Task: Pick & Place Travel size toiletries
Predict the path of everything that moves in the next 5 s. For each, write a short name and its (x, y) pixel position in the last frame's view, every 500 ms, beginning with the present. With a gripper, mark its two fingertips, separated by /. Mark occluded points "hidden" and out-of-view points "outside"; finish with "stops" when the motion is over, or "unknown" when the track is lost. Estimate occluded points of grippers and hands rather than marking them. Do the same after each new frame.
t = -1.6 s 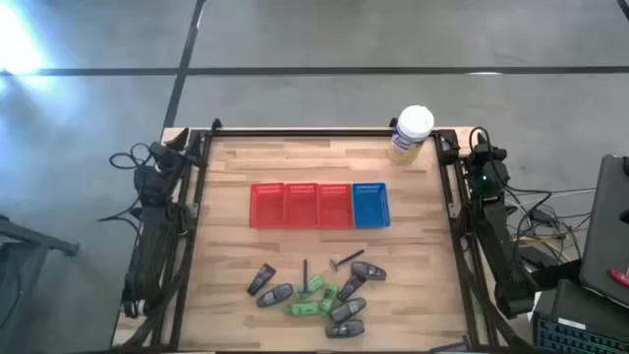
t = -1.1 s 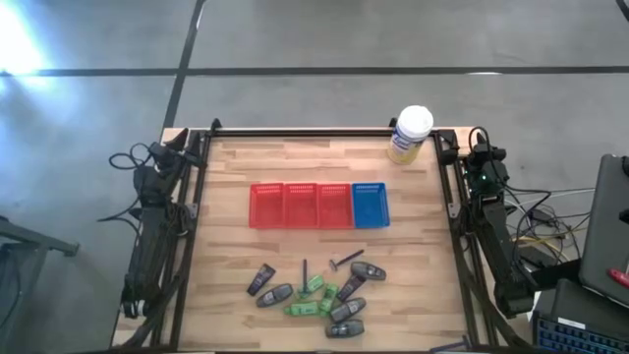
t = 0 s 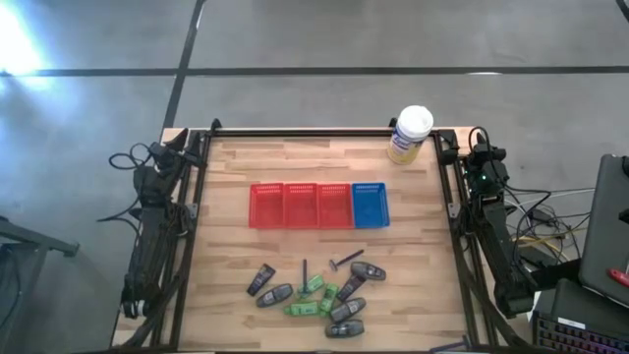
robot's right gripper: (453, 134)/(476, 133) (453, 134)/(476, 133) (453, 134)/(476, 133) (446, 133)/(453, 139) (441, 157)/(426, 152) (409, 176)/(402, 175) (380, 233)/(384, 234) (365, 245)/(370, 245) (356, 275)/(365, 265) (367, 277)/(367, 253) (363, 283)/(367, 261)

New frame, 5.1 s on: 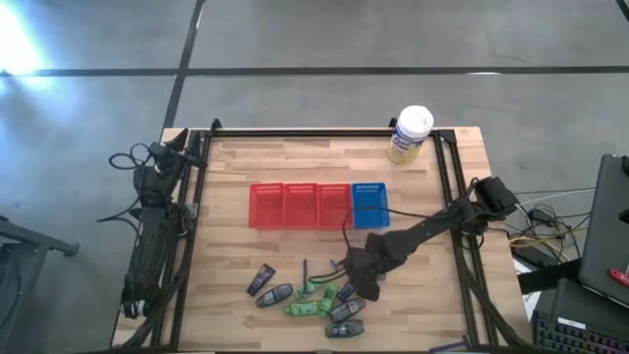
gray roll-on deodorant: (369, 270) hidden hidden (372, 201) (366, 204) (368, 205) stops
robot's left gripper: (189, 130)/(199, 133) (189, 130)/(199, 133) (189, 130)/(199, 133) (189, 130)/(199, 133) (189, 130)/(199, 133) (189, 130)/(199, 133) (194, 133)/(196, 131) (207, 142)/(209, 140) stops
robot's right gripper: (361, 284)/(366, 261) (365, 275)/(371, 261) (375, 228)/(387, 223) (364, 198)/(376, 199) (354, 203)/(373, 197) (351, 253)/(360, 236) (353, 262)/(361, 246) (360, 274)/(362, 255) (363, 290)/(359, 269) (365, 309)/(360, 290) (352, 319)/(346, 301)

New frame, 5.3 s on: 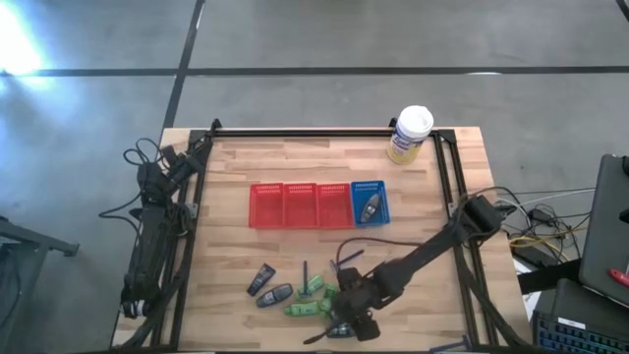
robot's right gripper: (348, 323)/(342, 302) (347, 319)/(342, 303) (350, 295)/(350, 281) (361, 208)/(373, 206) (352, 199)/(366, 199) (351, 205)/(369, 201) (361, 302)/(360, 283) (356, 335)/(353, 310) (350, 343)/(348, 317) (351, 337)/(350, 318) (362, 289)/(368, 277)

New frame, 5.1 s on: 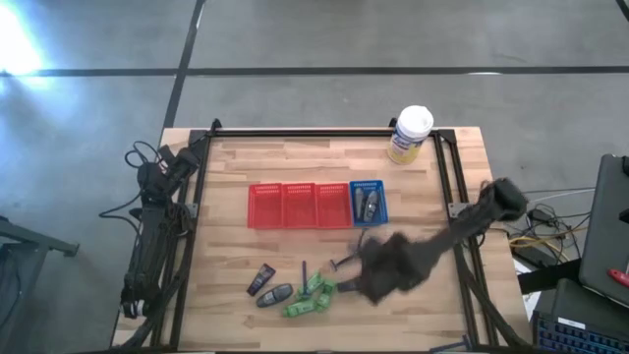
robot's left gripper: (206, 143)/(208, 140) (206, 143)/(208, 140) (204, 142)/(205, 138) (212, 143)/(216, 145) (244, 177)/(246, 181) (244, 240)/(247, 248) (247, 288)/(249, 301) (264, 301)/(266, 315) (274, 291)/(277, 305) stops
robot's right gripper: (366, 265)/(375, 255) (365, 205)/(377, 204) (365, 204)/(380, 201) (367, 195)/(386, 190) (367, 194)/(383, 190) (365, 198)/(379, 191) (358, 208)/(375, 195) (359, 216)/(374, 201) (365, 218)/(380, 202) stops

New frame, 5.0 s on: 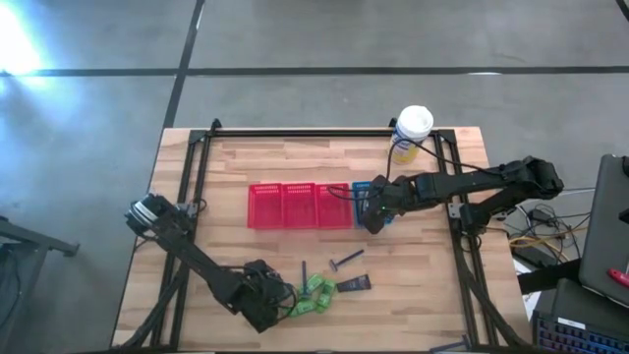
gray roll-on deodorant: (275, 295) (278, 287) (297, 260) (315, 232) (323, 220) (324, 218) (325, 217) (340, 212) (357, 207) (372, 202) (372, 202)
robot's left gripper: (275, 287)/(280, 306) (281, 278)/(284, 291) (305, 228)/(308, 241) (320, 213)/(323, 227) (330, 211)/(332, 225) (328, 212)/(330, 225) (328, 212)/(330, 226) (323, 207)/(326, 226) (312, 205)/(316, 223) (294, 208)/(297, 226) (278, 221)/(279, 238)
robot's right gripper: (365, 215)/(380, 199) (361, 226)/(375, 211) (337, 227)/(349, 217) (332, 222)/(344, 216) (328, 219)/(341, 214) (319, 219)/(334, 215) (323, 217)/(332, 215) (338, 212)/(347, 208) (375, 197)/(386, 194) (379, 200)/(392, 198) (374, 205)/(394, 200)

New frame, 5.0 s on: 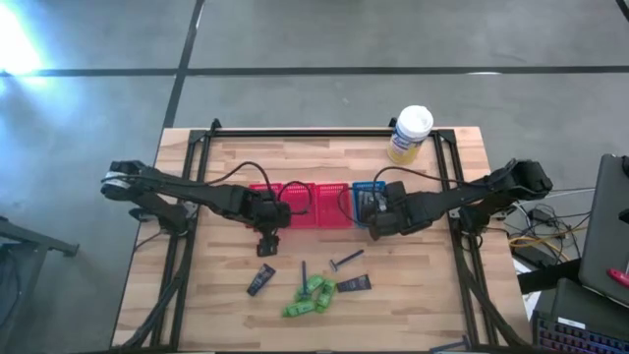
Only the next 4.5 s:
dark toiletry tube: (261, 279) (261, 279) (261, 279) (261, 279) (261, 279) (261, 279) (263, 275) (266, 264) (264, 245) (257, 213)
robot's left gripper: (278, 221)/(279, 238) (264, 226)/(267, 242) (254, 227)/(259, 242) (256, 226)/(261, 240) (249, 242)/(255, 256) (248, 267)/(259, 281) (250, 278)/(261, 292) (252, 282)/(256, 288) (264, 220)/(268, 222) (260, 206)/(264, 206)
robot's right gripper: (374, 205)/(394, 200) (378, 221)/(394, 215) (384, 222)/(392, 219) (378, 214)/(382, 213) (367, 209)/(376, 205) (362, 215)/(380, 205) (363, 225)/(383, 213) (363, 226)/(382, 214) (360, 221)/(380, 211) (358, 219)/(379, 211)

